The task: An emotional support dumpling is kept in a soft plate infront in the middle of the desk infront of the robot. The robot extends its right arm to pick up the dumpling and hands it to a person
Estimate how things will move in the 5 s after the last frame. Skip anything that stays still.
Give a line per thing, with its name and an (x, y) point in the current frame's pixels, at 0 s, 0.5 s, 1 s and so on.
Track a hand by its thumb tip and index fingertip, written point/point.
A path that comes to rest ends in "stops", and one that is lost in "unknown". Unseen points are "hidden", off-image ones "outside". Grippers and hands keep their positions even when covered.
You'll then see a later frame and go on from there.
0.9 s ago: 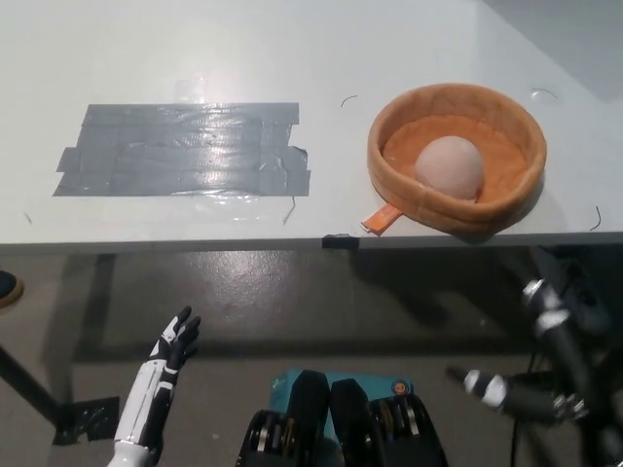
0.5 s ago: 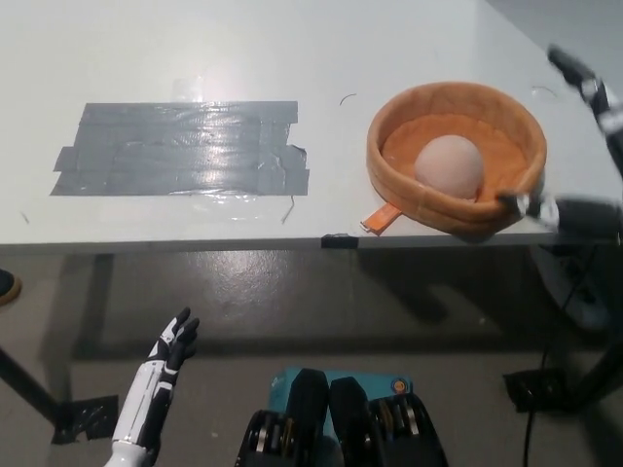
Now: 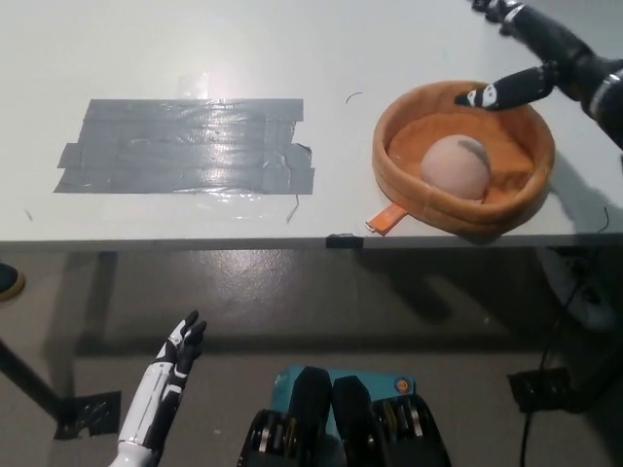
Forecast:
pale pink round plush dumpling: (456, 168) (456, 168) (454, 169) (461, 169) (456, 169) (454, 168) (451, 169) (451, 169) (450, 168) (447, 148) (460, 29)
left white and black robot hand: (200, 331)/(196, 311) (211, 342)/(213, 306) (215, 339)/(217, 302) (220, 331)/(222, 294) (233, 331)/(227, 288) (233, 327)/(229, 284) (233, 325)/(230, 282) (234, 323)/(231, 281) (236, 318)/(231, 275) (237, 312)/(232, 268) (237, 298)/(234, 256)
right black robot hand: (455, 100)/(458, 0) (431, 163)/(431, 80) (430, 172)/(443, 97) (445, 169)/(453, 92) (448, 159)/(450, 78) (448, 162)/(446, 80) (449, 181)/(447, 103) (450, 194)/(444, 122) (451, 197)/(440, 135) (441, 176)/(437, 115) (450, 44)/(453, 22)

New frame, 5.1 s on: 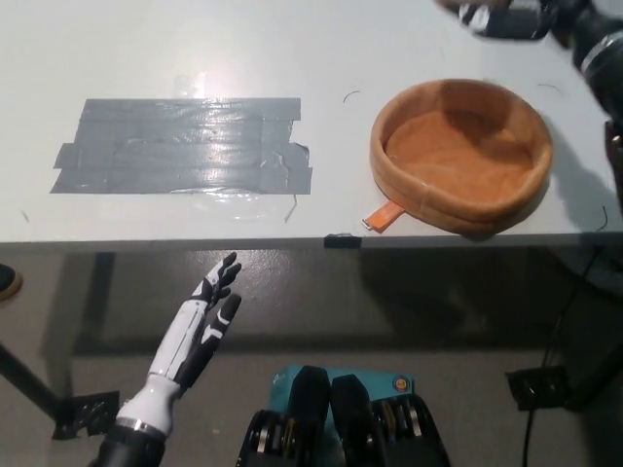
pale pink round plush dumpling: (463, 0) hidden hidden (347, 3) (320, 21) (321, 56) (327, 99) (319, 91) hidden hidden hidden
left white and black robot hand: (237, 295)/(235, 253) (247, 292)/(241, 249) (253, 290)/(246, 247) (264, 289)/(255, 244) (273, 284)/(261, 238) (281, 286)/(261, 235) (285, 285)/(263, 234) (287, 284)/(264, 232) (287, 283)/(263, 232) (277, 281)/(262, 237) (276, 282)/(260, 238)
right black robot hand: (454, 13)/(458, 0) outside outside (337, 10)/(358, 0) (306, 45)/(332, 2) (309, 83)/(334, 18) (316, 131)/(327, 56) (309, 91)/(325, 13) (375, 26)/(394, 0) (388, 111)/(421, 25) (411, 293)/(448, 165)
human hand: outside (272, 85)/(308, 139) (273, 115)/(312, 171) (272, 138)/(312, 194) (271, 133)/(305, 184) (271, 126)/(305, 178) (274, 121)/(307, 176) (276, 98)/(299, 141) outside outside outside

